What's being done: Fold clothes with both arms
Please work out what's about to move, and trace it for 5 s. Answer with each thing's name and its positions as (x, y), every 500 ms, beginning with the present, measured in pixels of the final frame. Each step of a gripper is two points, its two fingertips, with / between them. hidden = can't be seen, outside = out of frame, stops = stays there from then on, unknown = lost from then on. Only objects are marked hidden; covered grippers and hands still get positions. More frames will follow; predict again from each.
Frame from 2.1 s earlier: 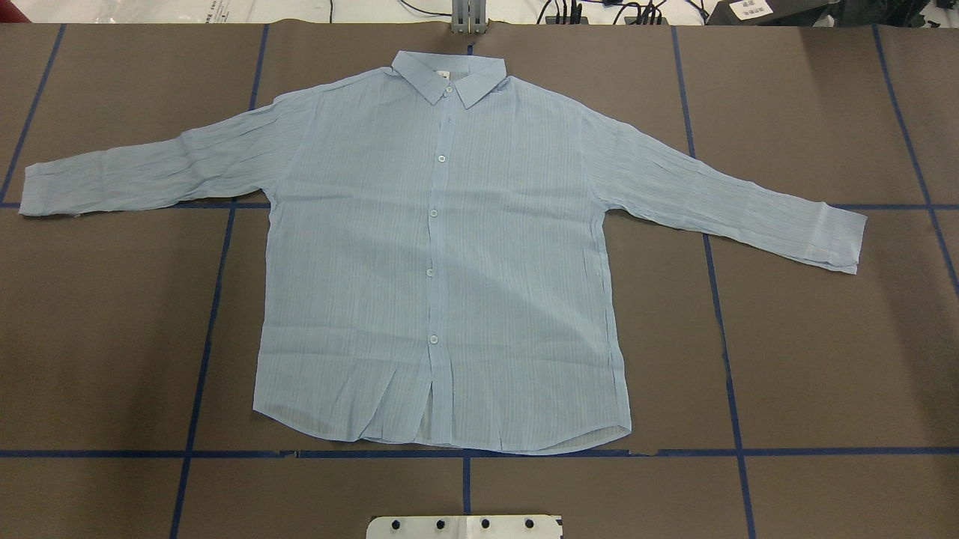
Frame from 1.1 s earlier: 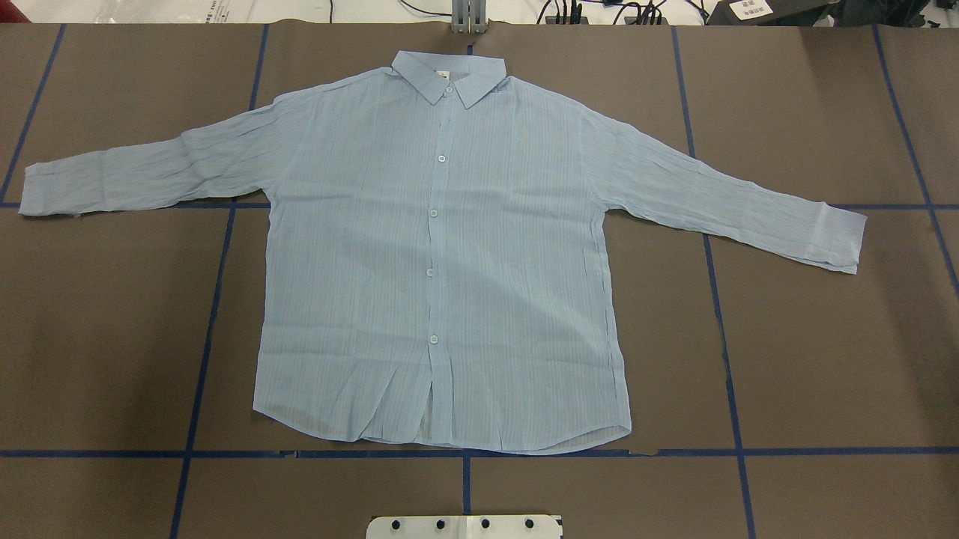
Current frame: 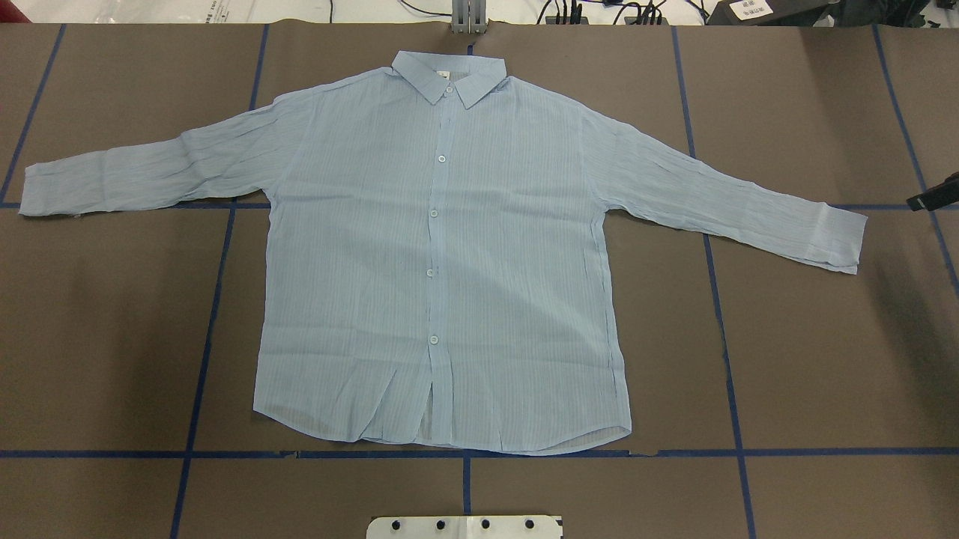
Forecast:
light blue button-up shirt: (442, 247) (442, 247) (442, 247) (442, 247) (442, 247) (439, 247) (432, 247) (423, 249) (414, 250) stops
robot's right gripper: (912, 205)/(953, 182) (859, 223)/(894, 197) (849, 234)/(880, 211) (850, 225)/(857, 220) (845, 213)/(846, 213) (786, 181)/(786, 181) (660, 176)/(660, 176) (552, 142)/(552, 142) (462, 112)/(462, 112) (399, 137)/(399, 137) (367, 153)/(367, 153)

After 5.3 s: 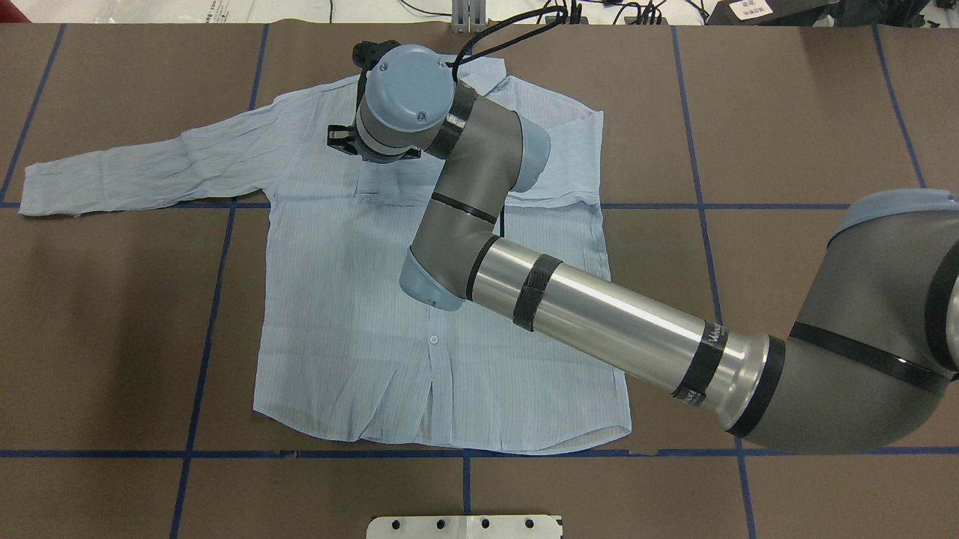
robot's left gripper: outside outside outside outside outside outside/(21, 185) outside/(33, 190) outside/(25, 190) outside/(31, 191) (5, 199)/(34, 194) (10, 201)/(37, 197)
robot's right gripper: (368, 154)/(368, 154) (370, 151)/(370, 151) (345, 140)/(354, 141) (300, 121)/(353, 129) (345, 136)/(404, 145) (414, 149)/(474, 154) (469, 163)/(530, 167) stops

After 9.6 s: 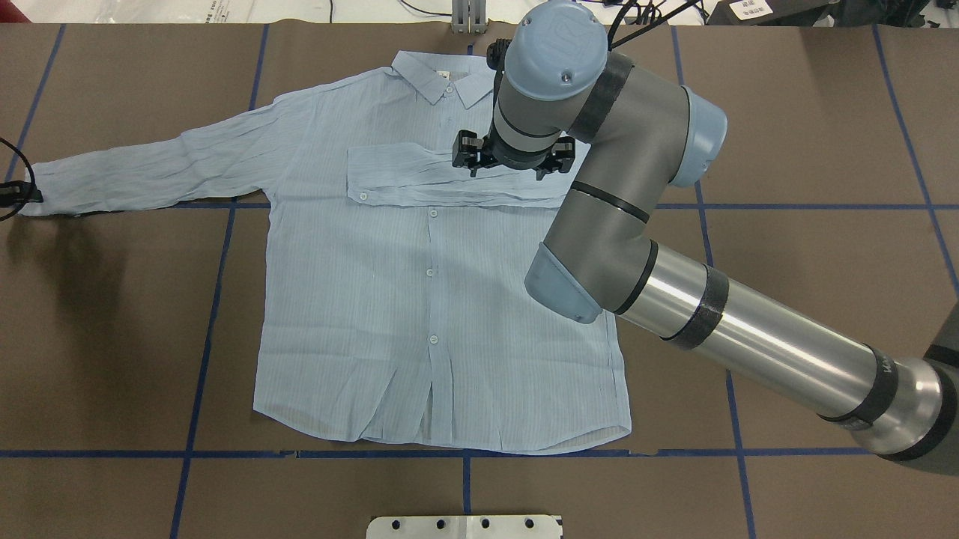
light blue button-up shirt: (408, 252) (408, 252) (408, 252) (407, 252) (406, 252) (409, 252) (422, 254) (433, 257) (439, 260) stops
robot's left gripper: (5, 204)/(40, 199) (8, 205)/(39, 201) (10, 207)/(40, 203) (22, 205)/(32, 204) (34, 195)/(34, 195) (71, 147)/(72, 147) (203, 111)/(203, 110) (367, 120)/(368, 120) (465, 143)/(466, 142) (484, 164)/(486, 163) (518, 219)/(541, 200)
robot's right gripper: (476, 171)/(536, 174) (477, 171)/(538, 175) (479, 173)/(539, 176) (480, 173)/(540, 176) (482, 174)/(541, 177) (500, 183)/(560, 185) (559, 195)/(617, 190) (620, 196)/(677, 186) (646, 199)/(703, 188) (651, 193)/(709, 183) (654, 189)/(712, 178)

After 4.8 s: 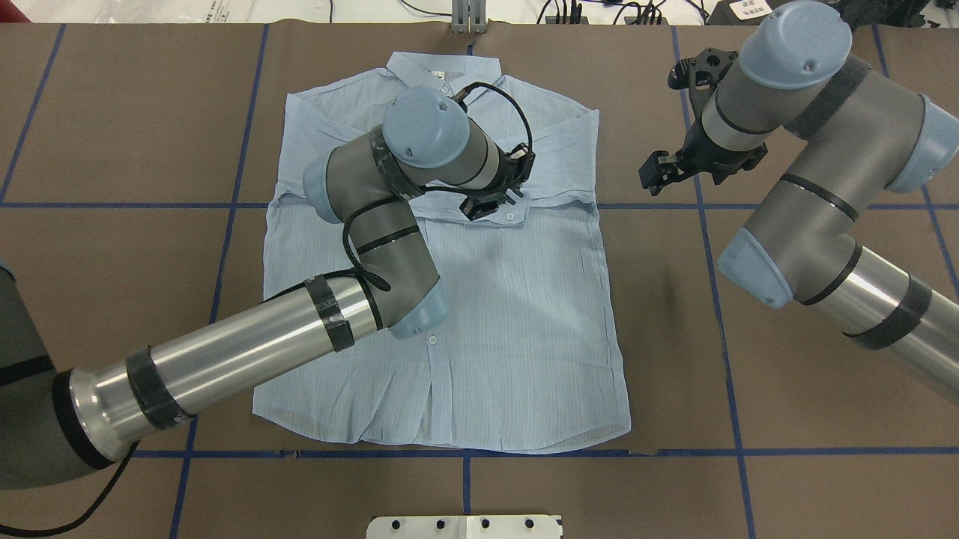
robot's left gripper: (519, 208)/(530, 198) (489, 234)/(532, 203) (412, 249)/(463, 226) (309, 263)/(365, 249) (276, 266)/(333, 256) (279, 263)/(336, 253) (284, 261)/(341, 250) (284, 260)/(342, 249) (284, 259)/(341, 248) (282, 260)/(340, 249) (254, 283)/(311, 272)
robot's right gripper: (655, 189)/(712, 179) (652, 188)/(710, 178) (613, 231)/(672, 225) (580, 318)/(641, 314) (585, 382)/(645, 375) (590, 413)/(645, 406) (603, 418)/(646, 413) (611, 420)/(645, 416) (618, 421)/(638, 419) (623, 416)/(624, 416) (613, 407)/(614, 406)

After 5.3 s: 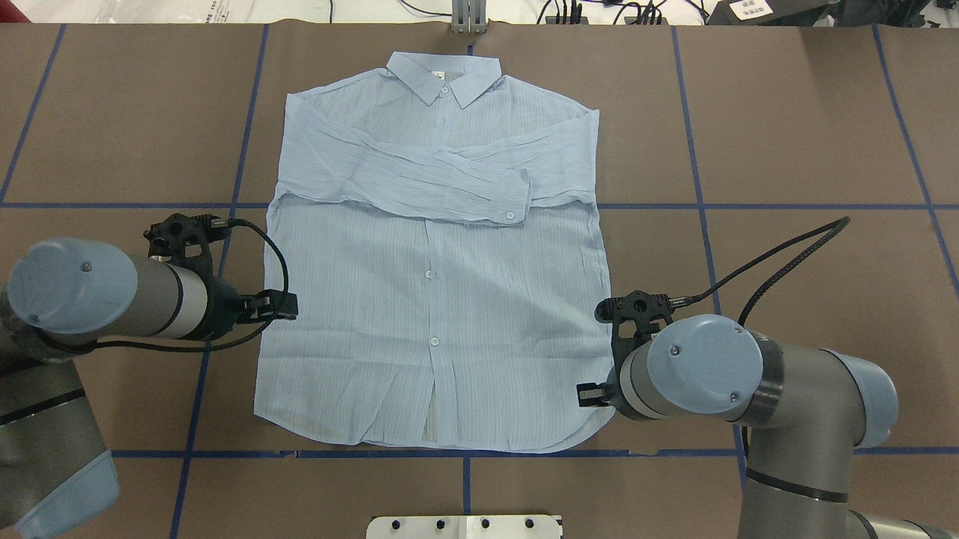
light blue button-up shirt: (439, 260) (439, 259) (439, 259) (439, 259) (439, 258) (439, 258) (438, 258) (437, 256) (437, 240) (436, 230) (433, 197)
robot's left gripper: (236, 321)/(294, 311) (246, 396)/(302, 388) (241, 410)/(291, 403) (243, 410)/(282, 404) (245, 407)/(283, 402) (249, 404)/(279, 400) (258, 402)/(273, 399) (264, 391)/(265, 391) (260, 369)/(260, 369) (261, 344)/(261, 344) (233, 257)/(233, 257)
robot's right gripper: (611, 398)/(612, 398) (608, 386)/(609, 386) (611, 379)/(612, 379) (613, 376)/(614, 376) (614, 373)/(615, 373) (617, 373)/(618, 372) (618, 371)/(619, 371) (618, 367)/(619, 367) (623, 334)/(624, 334) (628, 314)/(629, 314) (622, 266)/(623, 266)

